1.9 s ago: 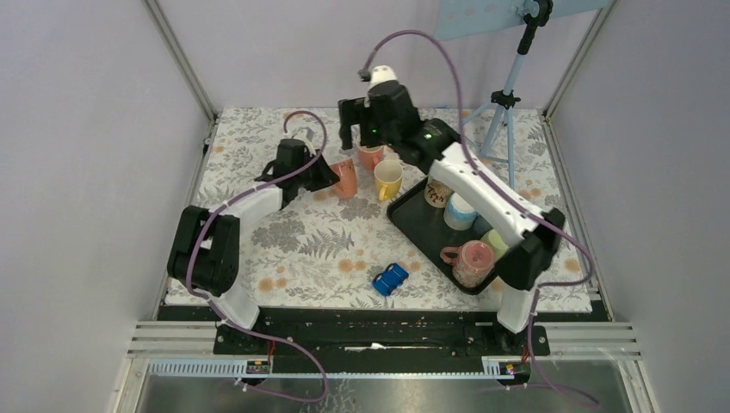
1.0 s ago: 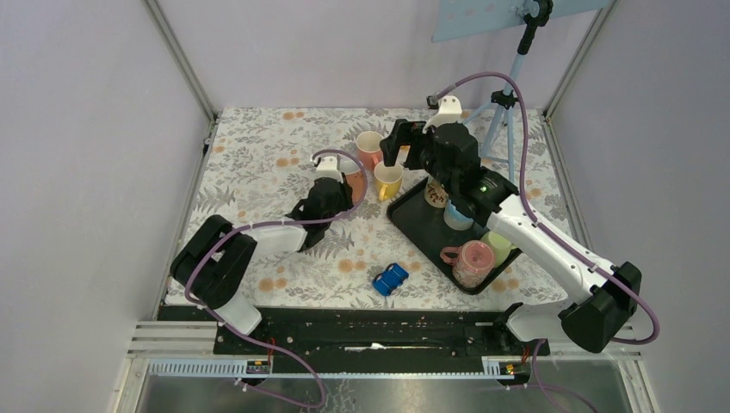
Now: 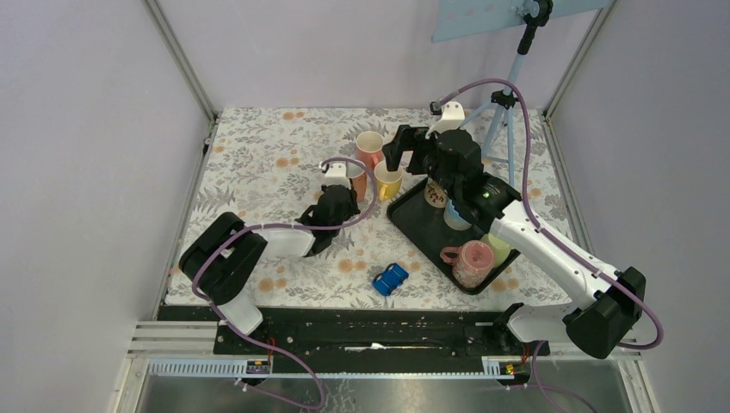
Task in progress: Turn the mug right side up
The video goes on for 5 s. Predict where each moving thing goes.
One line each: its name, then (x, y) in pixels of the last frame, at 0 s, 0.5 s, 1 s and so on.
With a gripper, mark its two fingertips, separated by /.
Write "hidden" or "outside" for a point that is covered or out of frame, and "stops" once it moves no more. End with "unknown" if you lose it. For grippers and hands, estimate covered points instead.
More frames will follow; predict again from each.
robot's left gripper: (350, 193)/(354, 193) (346, 206)/(353, 206) (337, 206)/(358, 207) (337, 194)/(368, 196) (398, 216)/(415, 235) (440, 230)/(443, 259) (455, 240)/(454, 267) (454, 250)/(453, 271) (456, 252)/(455, 267) (456, 251)/(456, 257) (443, 243)/(444, 248)
robot's right gripper: (385, 146)/(418, 144) (384, 149)/(417, 146) (384, 151)/(418, 149) (402, 170)/(436, 174) (441, 176)/(477, 186) (450, 171)/(487, 180) (460, 160)/(496, 169) (456, 162)/(491, 171) (455, 165)/(490, 174) (451, 169)/(485, 177) (445, 170)/(478, 179)

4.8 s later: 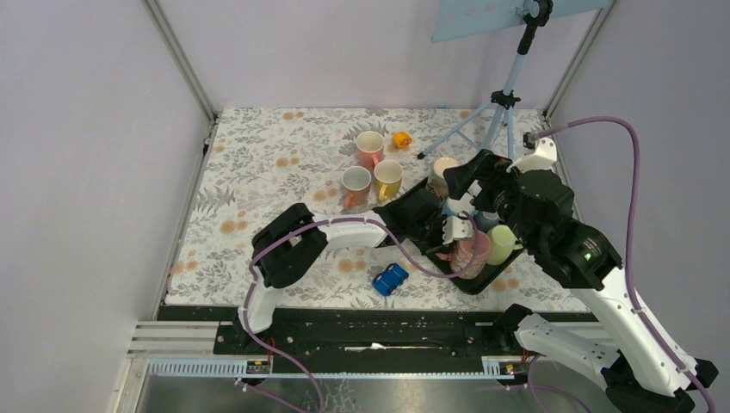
pink patterned mug: (469, 254) (460, 246) (452, 237) (458, 237) (460, 237) (463, 238) (459, 240) (454, 230) (439, 204) (422, 163) (422, 131)
robot's left gripper: (449, 246)/(449, 251) (432, 234)/(433, 239) (433, 229)/(436, 244) (438, 232)/(439, 245) (441, 231)/(442, 244) (444, 236)/(444, 240) (441, 238)/(442, 243) (433, 236)/(435, 240) (425, 210)/(427, 214) (408, 185)/(410, 188) (408, 144)/(411, 147)
robot's right gripper: (446, 170)/(480, 178) (440, 175)/(472, 182) (440, 178)/(472, 186) (440, 179)/(472, 187) (438, 180)/(469, 187) (437, 180)/(468, 188) (437, 180)/(468, 188) (438, 181)/(470, 187) (416, 202)/(440, 194) (382, 223)/(396, 213) (382, 188)/(389, 183)

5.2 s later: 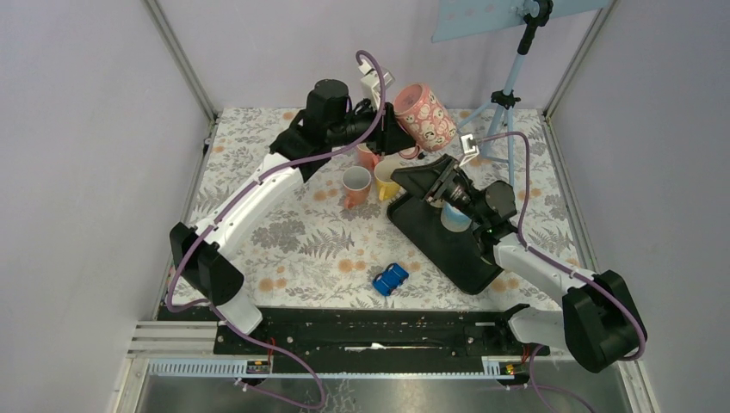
pink patterned mug: (424, 117) (425, 110) (425, 102) (425, 96) (425, 95) (411, 103) (390, 118) (369, 134) (365, 156) (357, 174) (334, 168)
robot's left gripper: (412, 138)/(415, 140) (416, 133)/(419, 135) (416, 123)/(419, 124) (417, 122)/(419, 123) (418, 122)/(420, 123) (407, 131)/(409, 132) (381, 144)/(384, 145) (354, 155)/(368, 160) (339, 156)/(358, 161) (294, 154)/(325, 160) (283, 160)/(315, 160)
robot's right gripper: (392, 172)/(395, 169) (403, 160)/(402, 156) (410, 154)/(410, 151) (405, 140)/(404, 136) (400, 136)/(400, 134) (391, 143)/(392, 142) (371, 159)/(374, 157) (365, 168)/(370, 167) (357, 173)/(362, 172) (332, 160)/(338, 159) (305, 152)/(310, 151)

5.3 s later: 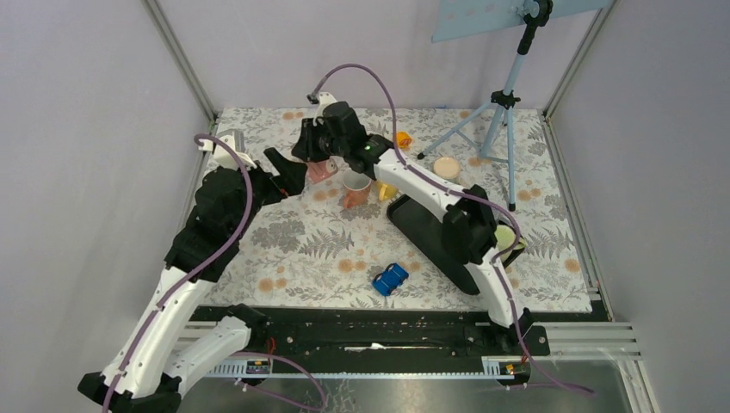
pink patterned mug: (321, 164) (311, 168) (303, 167) (306, 165) (310, 164) (317, 164) (322, 165) (324, 166) (315, 165) stops
robot's left gripper: (273, 173)/(305, 164) (287, 201)/(298, 183) (308, 186)/(308, 186) (314, 181)/(314, 181) (317, 184)/(317, 184) (320, 184)/(320, 184) stops
robot's right gripper: (294, 152)/(299, 150) (295, 154)/(300, 153) (288, 155)/(292, 155) (290, 159)/(294, 159) (294, 168)/(296, 168) (299, 170)/(302, 170) (304, 173)/(307, 173) (305, 173)/(308, 172) (291, 167)/(293, 167) (292, 168)/(294, 168) (298, 168)/(301, 168)

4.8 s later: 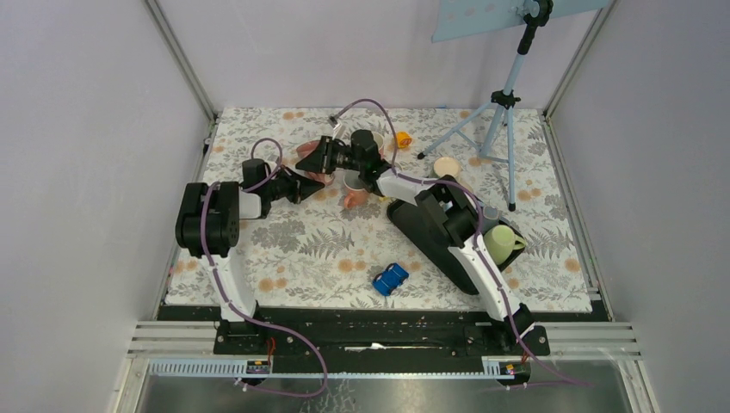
pink patterned mug: (315, 162) (316, 160) (317, 159) (312, 161) (307, 163) (304, 176) (302, 188) (305, 191) (309, 193) (313, 192) (318, 193)
robot's left gripper: (323, 183)/(323, 183) (322, 179)/(322, 179) (321, 175)/(321, 175) (316, 170)/(316, 170) (305, 176)/(305, 176) (296, 187)/(296, 187) (298, 204)/(298, 204) (301, 212)/(301, 212) (303, 215)/(303, 215) (311, 201)/(311, 201) (311, 194)/(317, 191)
robot's right gripper: (295, 167)/(297, 167) (299, 172)/(304, 172) (303, 175)/(306, 175) (302, 169)/(304, 170) (293, 175)/(295, 175) (288, 186)/(290, 186) (290, 203)/(293, 203) (293, 210)/(301, 210) (298, 215)/(316, 214) (310, 243)/(332, 239) (337, 224)/(366, 217)

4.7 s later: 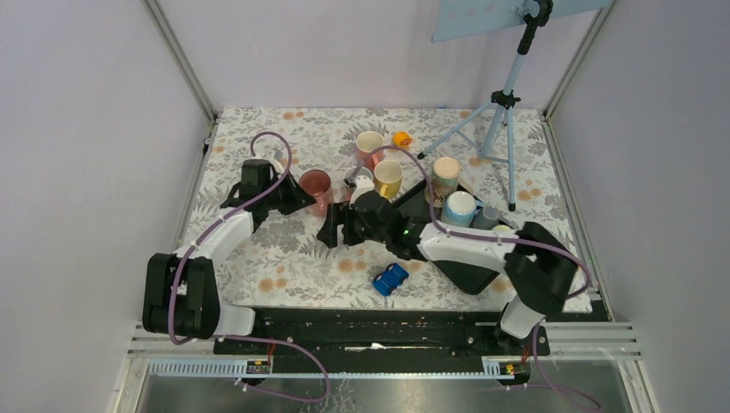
light green mug: (500, 244) (500, 244) (500, 244) (500, 244) (500, 244) (490, 246) (471, 248) (461, 248) (461, 248) (447, 248) (445, 246)
robot's left gripper: (314, 200)/(314, 200) (317, 190)/(341, 185) (332, 187)/(356, 188) (339, 183)/(362, 186) (342, 184)/(364, 188) (344, 184)/(366, 188) (358, 187)/(381, 192) (356, 191)/(379, 197) stops
robot's right gripper: (319, 235)/(342, 229) (362, 217)/(394, 212) (434, 192)/(468, 200) (495, 206)/(524, 227) (503, 205)/(524, 231) (490, 214)/(509, 240) (474, 213)/(493, 239) (476, 213)/(497, 238) (455, 219)/(480, 238) (433, 236)/(460, 249) (435, 236)/(463, 245)

